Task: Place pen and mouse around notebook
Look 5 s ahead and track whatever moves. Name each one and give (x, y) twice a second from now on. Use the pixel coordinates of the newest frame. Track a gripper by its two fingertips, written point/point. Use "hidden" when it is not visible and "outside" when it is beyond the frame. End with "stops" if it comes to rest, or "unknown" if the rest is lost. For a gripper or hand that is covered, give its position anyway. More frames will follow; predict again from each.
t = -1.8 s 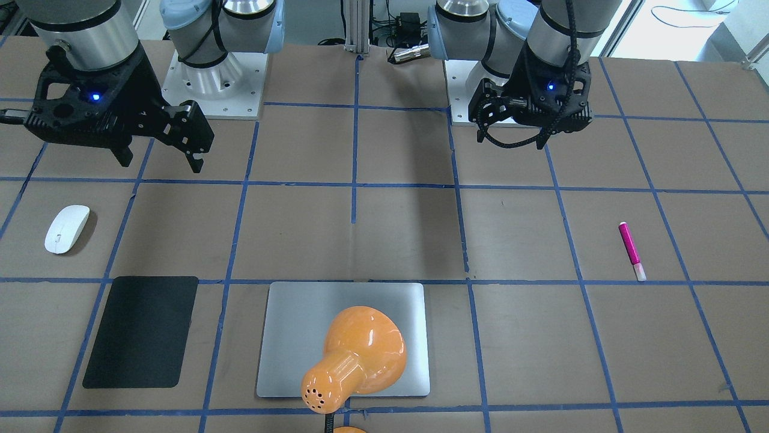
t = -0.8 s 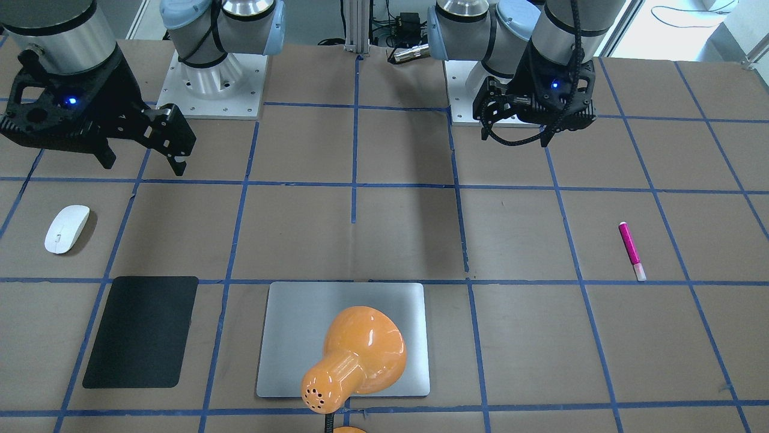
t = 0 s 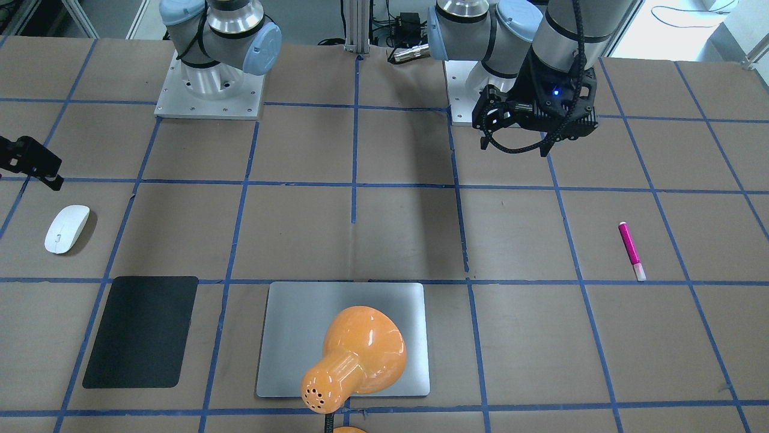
white computer mouse: (67, 229) (67, 229) (67, 229) (67, 229) (64, 229) (52, 234) (34, 242) (70, 301) (108, 332) (130, 344) (131, 343)
robot's left gripper: (539, 154)/(485, 147) (559, 168)/(506, 163) (622, 184)/(572, 183) (684, 196)/(637, 192) (680, 220)/(636, 215) (665, 237)/(623, 234) (660, 243)/(621, 242) (653, 248)/(616, 247) (648, 258)/(615, 257) (633, 261)/(626, 261) (637, 260)/(630, 260)
robot's right gripper: (60, 185)/(3, 181) (83, 203)/(40, 196) (92, 215)/(52, 209) (89, 223)/(49, 216) (84, 225)/(47, 219) (81, 226)/(54, 222) (60, 235)/(30, 232) (85, 292)/(51, 293) (144, 330)/(112, 330) (154, 334)/(121, 334) (150, 323)/(101, 324)

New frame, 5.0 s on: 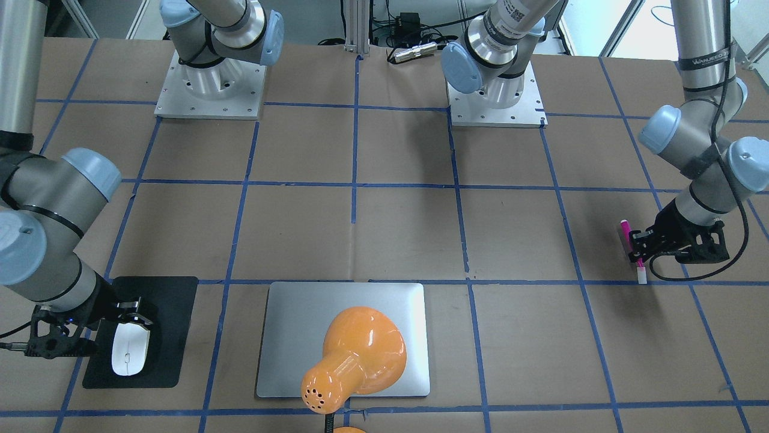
pink pen: (633, 249) (611, 250) (589, 251) (559, 251) (502, 248) (444, 246) (408, 246) (380, 246) (360, 248) (353, 250) (352, 250)
robot's left gripper: (637, 260)/(630, 260) (634, 261)/(627, 262) (613, 261)/(606, 263) (569, 266)/(564, 269) (499, 264)/(495, 269) (449, 255)/(445, 261) (425, 253)/(422, 259) (395, 249)/(393, 256) (374, 252)/(372, 258) (367, 247)/(364, 256) (378, 239)/(363, 267)
robot's right gripper: (151, 324)/(101, 324) (138, 260)/(82, 257) (216, 179)/(158, 171) (245, 156)/(184, 151) (219, 159)/(156, 152) stops

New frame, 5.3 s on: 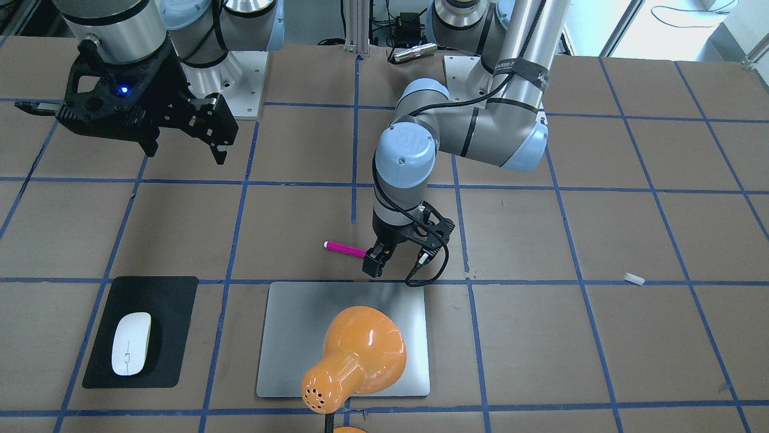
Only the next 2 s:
robot's left gripper: (402, 241)/(378, 272) (460, 248)/(424, 270) (518, 248)/(474, 254) (554, 202)/(505, 202) (558, 153)/(507, 147)

